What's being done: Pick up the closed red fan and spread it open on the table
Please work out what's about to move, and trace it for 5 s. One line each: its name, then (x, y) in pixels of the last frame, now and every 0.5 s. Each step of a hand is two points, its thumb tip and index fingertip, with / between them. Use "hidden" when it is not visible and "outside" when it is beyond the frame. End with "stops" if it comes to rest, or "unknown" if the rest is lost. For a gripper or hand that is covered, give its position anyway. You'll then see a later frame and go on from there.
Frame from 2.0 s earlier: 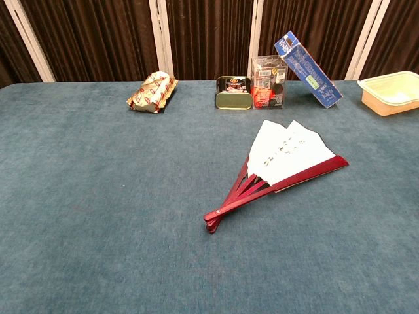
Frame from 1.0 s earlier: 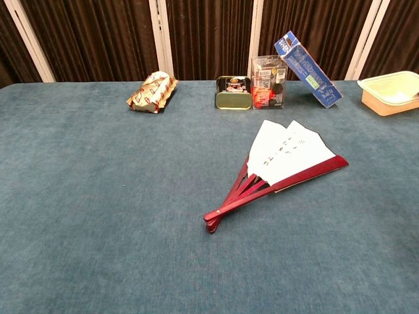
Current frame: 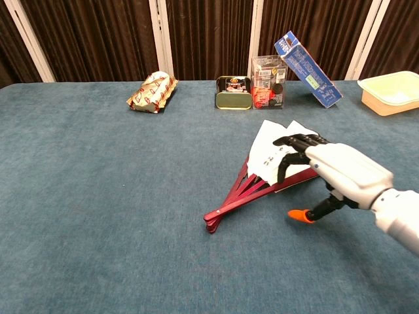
red and white folding fan: (279, 165) (279, 165) (279, 171) (274, 168) (272, 138) (273, 100) (257, 79) (226, 74) (206, 63) (196, 55) (189, 55)
left robot hand: outside outside outside outside outside outside outside (19, 106)/(45, 58) (102, 91)/(132, 44) (143, 102)/(163, 70) (157, 101)/(166, 77)
right robot hand: (289, 213)/(280, 183) (269, 215)/(263, 187) (261, 208)/(263, 197) (253, 196)/(257, 184) (246, 131)/(258, 125) (254, 61)/(270, 53) (234, 29)/(252, 22) (200, 16)/(219, 9) (180, 0)/(200, 0) outside outside

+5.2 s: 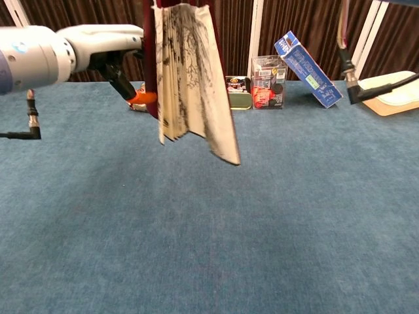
red and white folding fan: (188, 56) (217, 59) (244, 56) (247, 69) (258, 63) (266, 68) (268, 85) (243, 104) (218, 124) (222, 147) (222, 157)
left robot hand: (155, 97)/(160, 76) (114, 69)/(120, 48) (81, 48)/(83, 27) (82, 46)/(83, 28) (95, 41)/(96, 22) (103, 47)/(103, 30) (99, 59)/(98, 43) (86, 81)/(96, 55) (64, 104)/(89, 64) (16, 116)/(58, 61) outside
right robot hand: outside (241, 1)/(259, 0) (289, 14)/(304, 5) (315, 47)/(333, 33) (323, 44)/(341, 30) (331, 55)/(350, 42) (340, 86)/(358, 71) (348, 128)/(338, 86) (362, 170)/(320, 103) (393, 196)/(341, 126) (418, 177)/(373, 105)

